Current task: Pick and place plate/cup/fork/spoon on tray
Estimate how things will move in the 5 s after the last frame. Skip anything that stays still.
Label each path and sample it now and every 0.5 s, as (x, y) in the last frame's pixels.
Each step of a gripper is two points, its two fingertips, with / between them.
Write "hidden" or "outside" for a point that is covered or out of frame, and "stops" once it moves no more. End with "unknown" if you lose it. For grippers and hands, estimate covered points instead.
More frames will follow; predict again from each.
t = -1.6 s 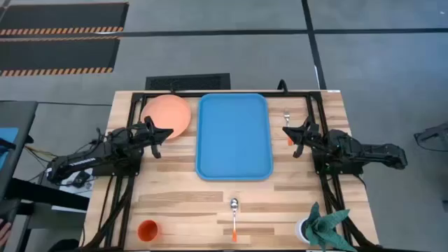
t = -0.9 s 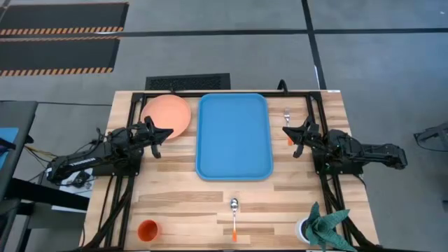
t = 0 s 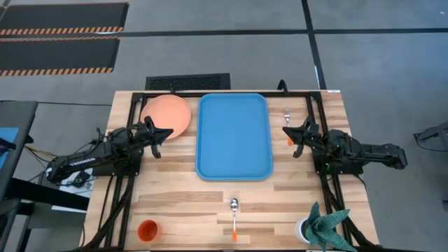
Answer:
robot's right gripper: (282, 129)/(283, 127) (282, 129)/(283, 127) (283, 128)/(283, 127) (287, 123)/(287, 122) (281, 123)/(281, 123) (267, 133)/(267, 133) (249, 162)/(249, 160) (242, 180)/(244, 170) (245, 180)/(246, 172) (245, 180)/(245, 178) (241, 180)/(241, 179)

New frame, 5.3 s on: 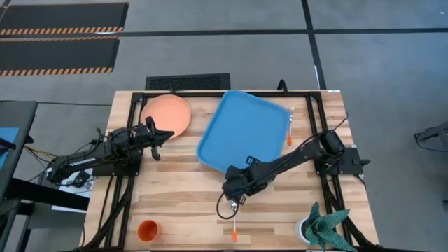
blue tray: (244, 134) (243, 142) (253, 155) (248, 156) (247, 156) (247, 156) (247, 156) (250, 156) (244, 157) (239, 159) (237, 160)
orange-handled spoon: (234, 220) (234, 220) (234, 220) (237, 222) (245, 223) stops
robot's right gripper: (239, 180)/(240, 179) (226, 179)/(228, 178) (215, 179)/(216, 178) (200, 171)/(201, 171) (199, 167)/(202, 166) (241, 194)/(242, 189) (252, 194)/(253, 187) (248, 191)/(248, 189) (240, 195)/(240, 194) (233, 199)/(233, 197) (233, 200)/(233, 198)

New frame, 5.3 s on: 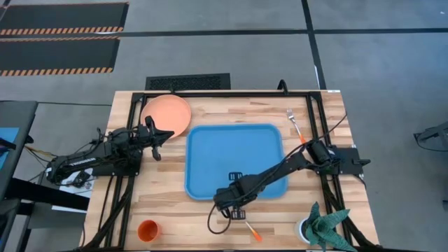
robot's right gripper: (231, 201)/(231, 198) (231, 201)/(231, 197) (228, 207)/(229, 200) (237, 192)/(237, 191) (234, 173)/(234, 173) (246, 150)/(246, 150) (282, 133)/(285, 132) (293, 128)/(298, 127) (293, 123)/(298, 122) (292, 125)/(297, 124) (291, 127)/(294, 125)

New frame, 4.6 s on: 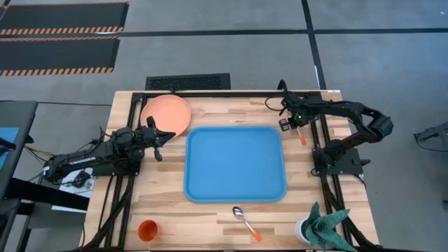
orange-handled fork: (297, 126) (295, 127) (293, 128) (291, 130) (282, 143) (270, 161) (269, 164) (271, 159) stops
robot's right gripper: (292, 125)/(296, 124) (291, 128)/(294, 126) (291, 127)/(291, 127) (287, 125)/(287, 125) (281, 134)/(281, 135) (268, 157)/(269, 157) stops

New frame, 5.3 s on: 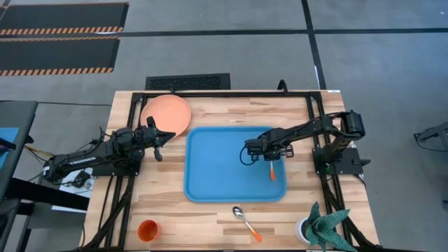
robot's right gripper: (270, 157)/(271, 157) (270, 158)/(271, 158) (273, 159)/(274, 159) (273, 158)/(274, 158) (272, 158)/(273, 158) (271, 160)/(271, 160) (269, 160)/(273, 159) (269, 160)/(274, 159) (252, 154)/(255, 152) (230, 152)/(230, 152) (225, 154)/(225, 154)

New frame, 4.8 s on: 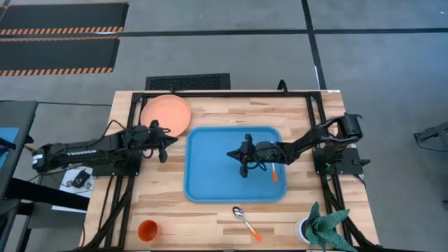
peach plate: (166, 117) (166, 117) (166, 116) (164, 114) (174, 119) (199, 136) (221, 150) (225, 155) (228, 155) (229, 157) (230, 159)
robot's left gripper: (178, 139)/(178, 139) (179, 136)/(181, 140) (176, 130)/(180, 136) (174, 134)/(176, 137) (177, 132)/(177, 132) (200, 161)/(200, 161) (222, 174)/(222, 174) (226, 180)/(226, 180) (231, 180)/(231, 180) (233, 181)/(233, 181) (233, 184)/(233, 186)
robot's right gripper: (227, 154)/(227, 153) (225, 154)/(225, 154) (227, 162)/(227, 161) (227, 164)/(227, 164) (227, 163)/(227, 163) (243, 156)/(243, 156) (254, 152)/(254, 152) stops

